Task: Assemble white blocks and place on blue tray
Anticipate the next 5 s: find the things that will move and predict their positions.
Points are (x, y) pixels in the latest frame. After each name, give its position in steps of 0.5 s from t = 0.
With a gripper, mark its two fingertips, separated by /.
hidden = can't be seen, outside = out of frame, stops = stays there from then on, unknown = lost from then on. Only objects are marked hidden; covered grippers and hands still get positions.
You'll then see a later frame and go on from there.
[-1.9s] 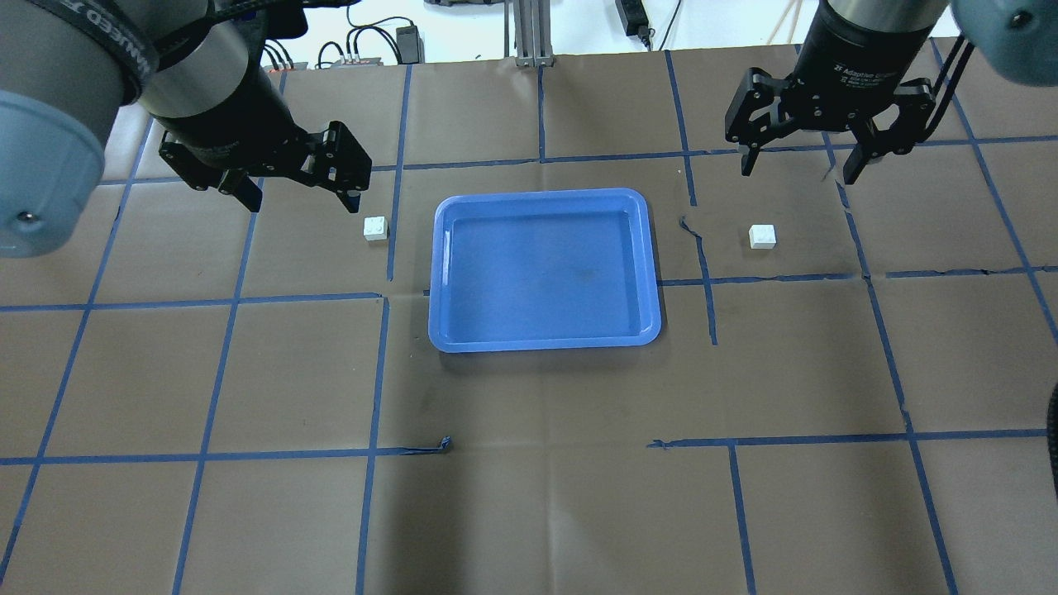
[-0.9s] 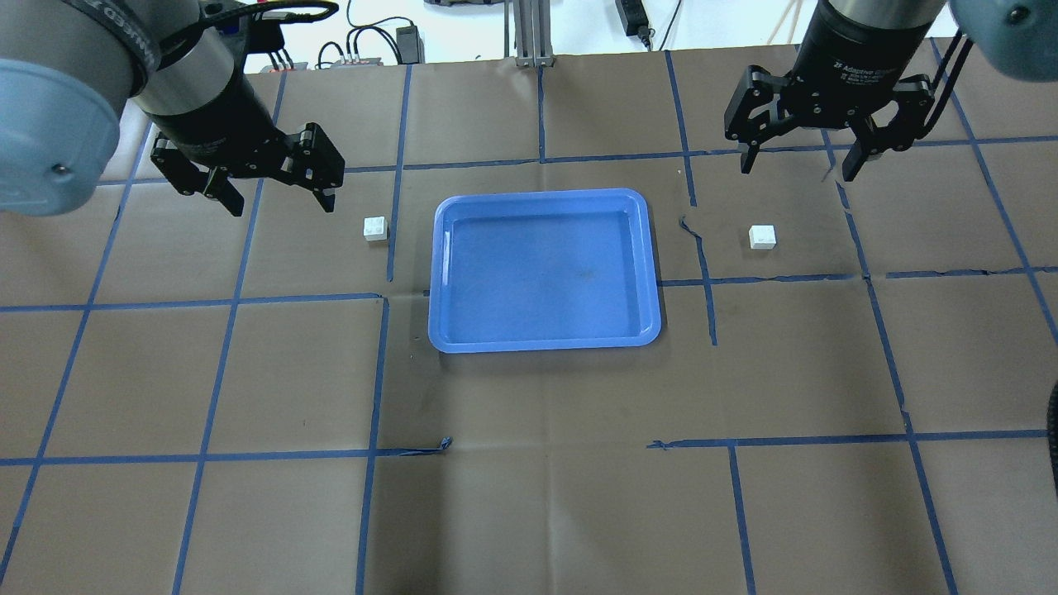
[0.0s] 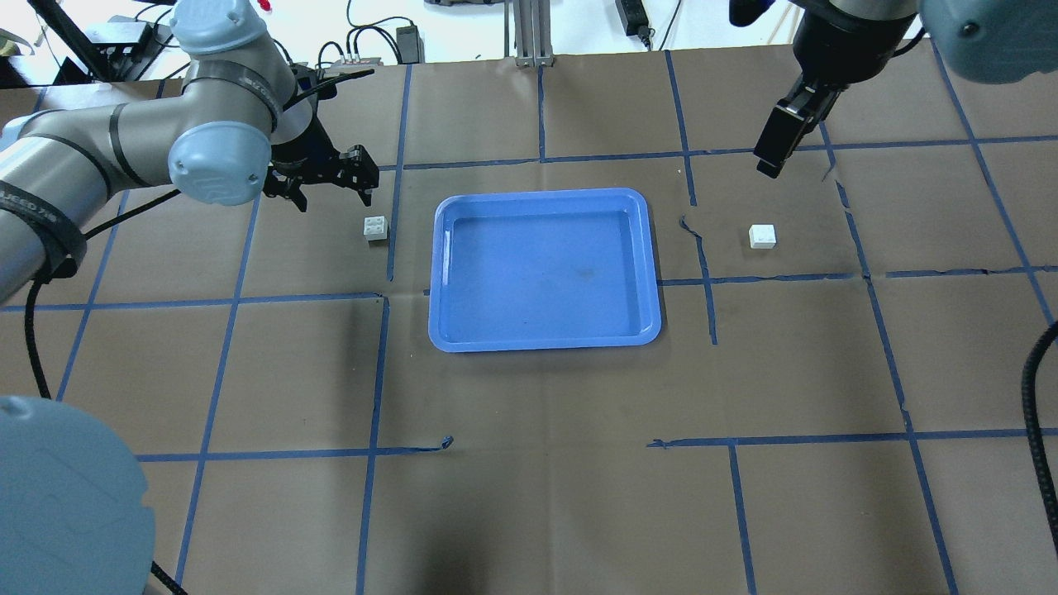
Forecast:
small white block: (375, 228) (375, 228) (375, 228) (375, 228) hidden hidden hidden (521, 268) (526, 276) stops
small white block: (762, 236) (762, 236) (762, 236) (762, 236) (762, 236) (762, 236) (763, 239) (764, 242) (779, 213) (783, 208) (740, 237)
robot's left gripper: (320, 215)/(376, 208) (345, 232)/(396, 230) (350, 232)/(398, 230) (364, 232)/(385, 231) (374, 207)/(394, 211) (464, 218)/(476, 235) (511, 245)/(514, 265) (518, 259)/(520, 279) (522, 266)/(524, 286) (526, 265)/(528, 294) (520, 245)/(525, 296)
robot's right gripper: (776, 171)/(811, 114) (847, 164)/(829, 104) (847, 196)/(826, 143) (811, 226)/(796, 175) (786, 256)/(774, 207) (780, 270)/(768, 222) (777, 268)/(766, 224) (770, 253)/(766, 234) (784, 226)/(779, 207) (787, 224)/(781, 204) (745, 251)/(738, 230)

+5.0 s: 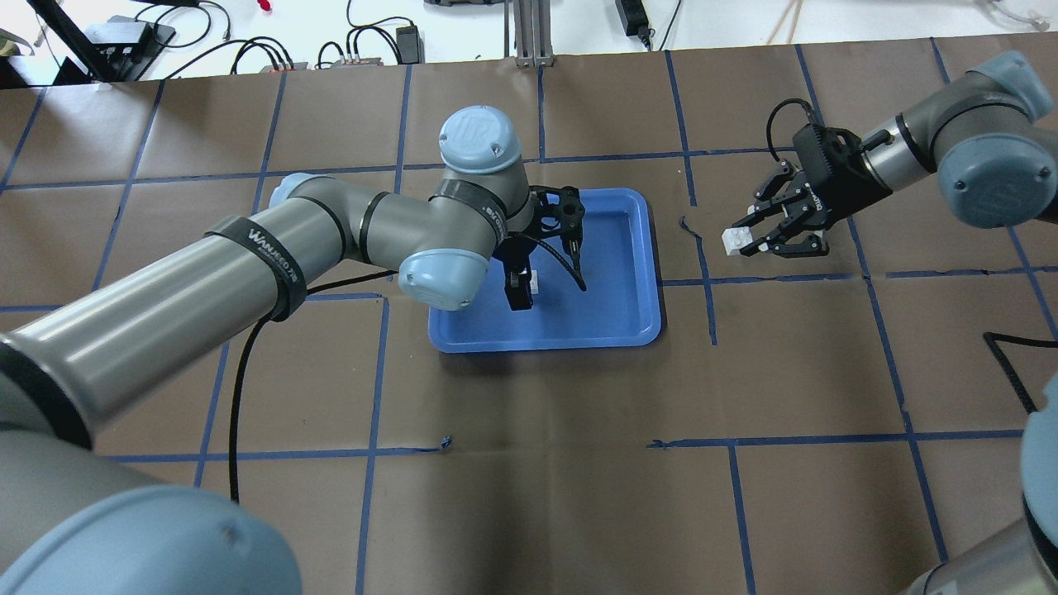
small white block: (736, 240) (663, 244) (619, 243) (562, 257) (555, 269) (555, 275) (554, 277) (550, 280) stops
robot's left gripper: (517, 243)/(522, 295) (455, 225)/(461, 283) (408, 219)/(427, 280) (304, 186)/(363, 224) (264, 202)/(348, 197) (275, 192)/(359, 181) (276, 174)/(359, 165) stops
robot's right gripper: (740, 252)/(734, 231) (680, 256)/(675, 235) (605, 255)/(604, 235) (561, 266)/(561, 246) (557, 276)/(558, 257) (558, 288)/(559, 268) (556, 287)/(557, 267) (554, 289)/(555, 269) stops

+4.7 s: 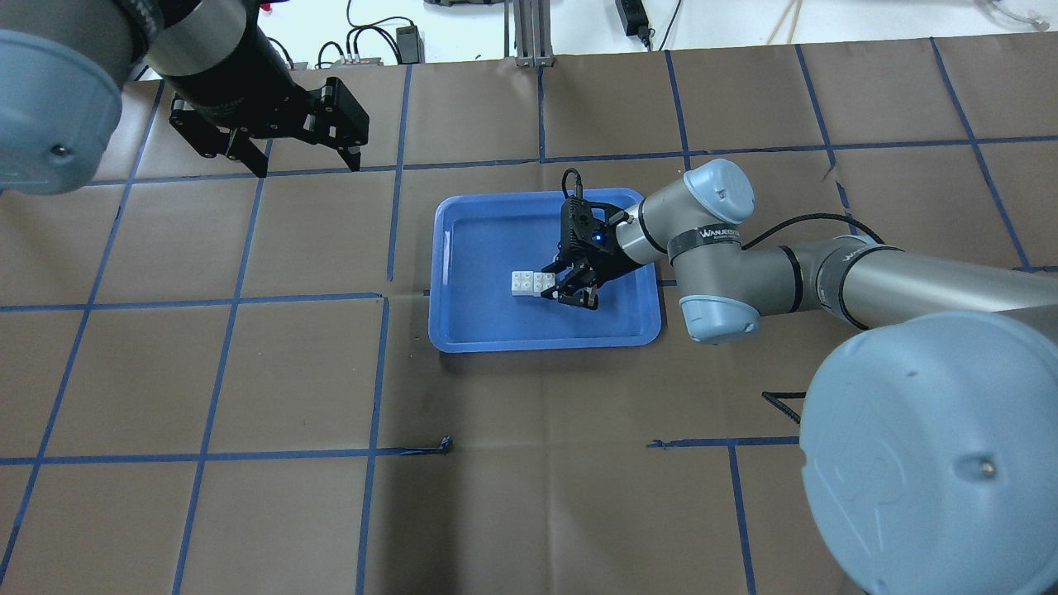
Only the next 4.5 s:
robot's right gripper: (547, 293)/(547, 273) (547, 294)/(547, 274) (546, 295)/(547, 275) (547, 299)/(549, 264) (551, 282)/(557, 232) (584, 254)/(595, 207) (650, 235)/(682, 195) (687, 219)/(751, 198) (722, 220)/(804, 214) (746, 215)/(836, 209)

